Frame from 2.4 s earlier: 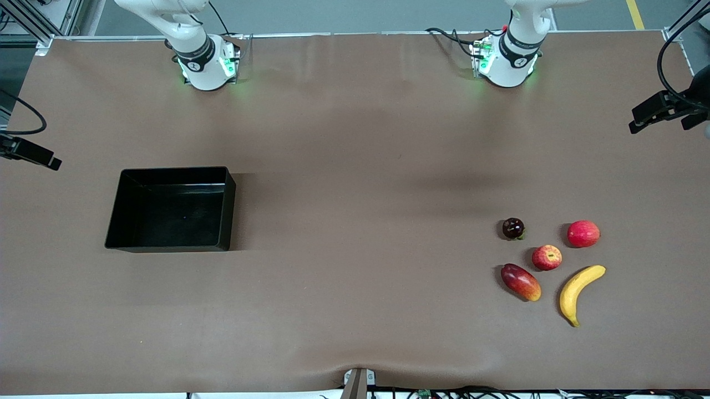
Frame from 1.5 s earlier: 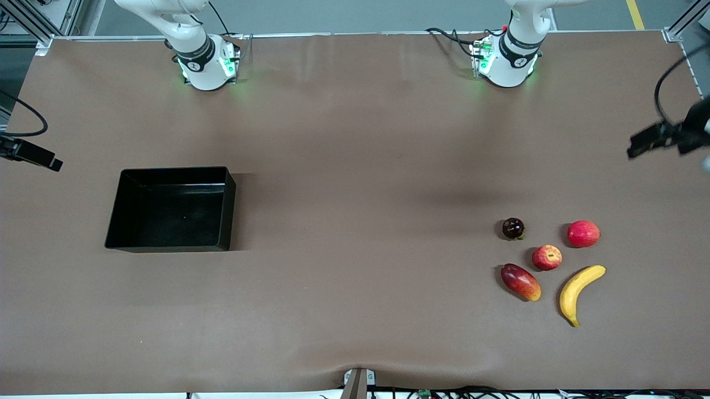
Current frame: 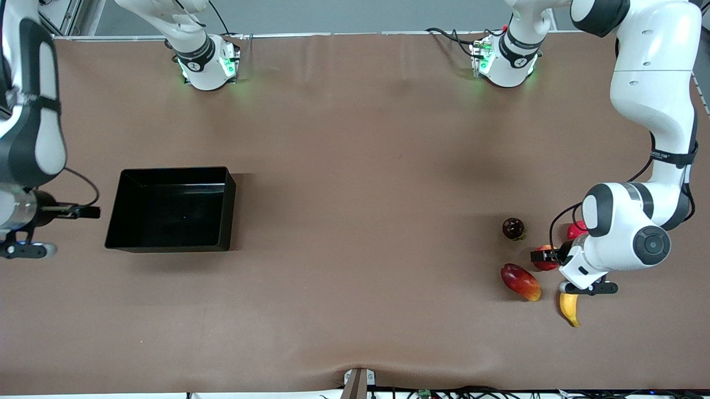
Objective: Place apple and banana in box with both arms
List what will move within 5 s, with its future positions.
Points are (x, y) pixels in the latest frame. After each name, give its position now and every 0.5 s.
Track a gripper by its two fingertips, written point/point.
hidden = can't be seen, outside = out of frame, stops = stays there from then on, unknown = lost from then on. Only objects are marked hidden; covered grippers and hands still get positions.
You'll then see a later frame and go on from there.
black box: (171, 209) (171, 209) (171, 209) (171, 208) (201, 196) (273, 192) (341, 190) (376, 192) (387, 193) stops
red-yellow apple: (547, 257) (547, 257) (547, 257) (561, 262) (578, 250) (540, 240) (496, 229) hidden hidden hidden hidden
robot's left gripper: (534, 258)/(564, 257) (534, 257)/(564, 257) (536, 257)/(559, 257) (547, 262)/(571, 263) (568, 247)/(596, 248) (531, 237)/(560, 237) (465, 221)/(493, 218) (435, 205)/(461, 200) (407, 193)/(431, 187) (400, 192)/(422, 186) (404, 188)/(425, 183)
robot's right gripper: (58, 211)/(97, 213) (79, 216)/(111, 215) (111, 209)/(124, 209) (118, 207)/(119, 207) (136, 198)/(138, 198) (214, 192)/(215, 192) (292, 186)/(294, 186) (334, 187)/(336, 187) (316, 186)/(334, 187) (240, 191)/(272, 197) (115, 195)/(145, 205)

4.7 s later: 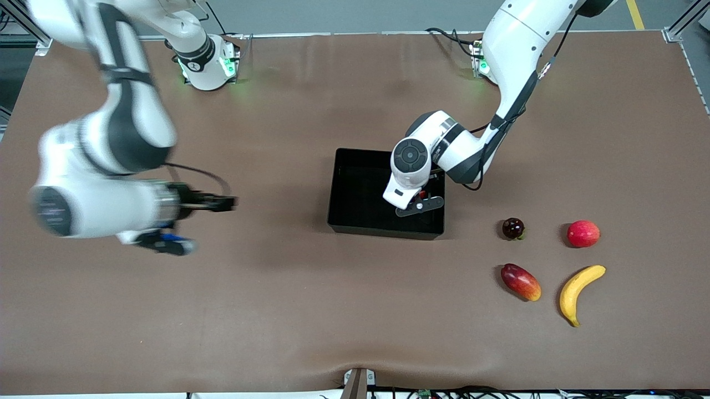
yellow banana: (577, 293) (577, 293) (577, 293) (577, 293) (577, 293) (577, 293) (577, 293) (578, 294) (590, 301) (600, 317) (539, 286)
robot's left gripper: (401, 191)/(423, 185) (403, 188)/(425, 182) (404, 196)/(433, 187) (463, 224)/(498, 214) (532, 249)/(567, 249) (556, 267)/(591, 278) (563, 273)/(595, 289) (565, 275)/(594, 290) (581, 283)/(594, 290) (595, 295)/(610, 304) (527, 259)/(542, 265)
robot's right gripper: (200, 194)/(233, 200) (75, 194)/(109, 202) (36, 169)/(75, 175) (50, 160)/(92, 163) (48, 161)/(90, 163) stops

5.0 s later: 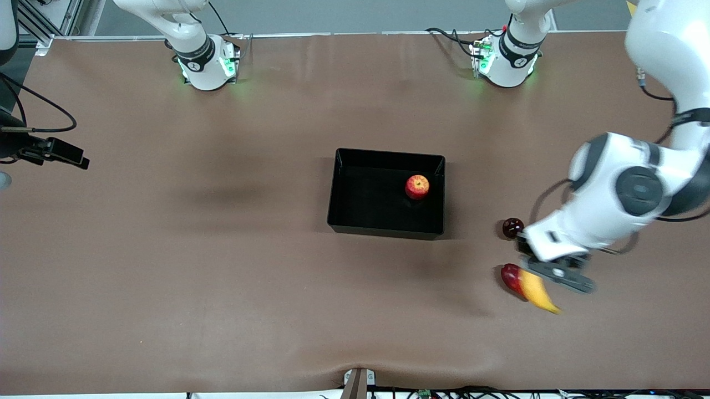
yellow banana: (537, 285) (479, 256) (421, 228) (370, 203) stops
robot's left gripper: (523, 257)/(537, 263) (417, 218)/(431, 222) (380, 198)/(392, 199) (356, 190)/(368, 192) (349, 193)/(360, 194) (352, 198)/(366, 199) (353, 207)/(384, 208) (433, 214)/(473, 207) (551, 212)/(593, 200) (597, 175)/(644, 164) (609, 124)/(653, 115)
robot's right gripper: (45, 161)/(86, 165) (47, 162)/(88, 165) (44, 163)/(86, 166) (27, 162)/(72, 166) (32, 163)/(78, 166) (31, 162)/(78, 164) (29, 159)/(72, 158) (16, 156)/(62, 156) stops

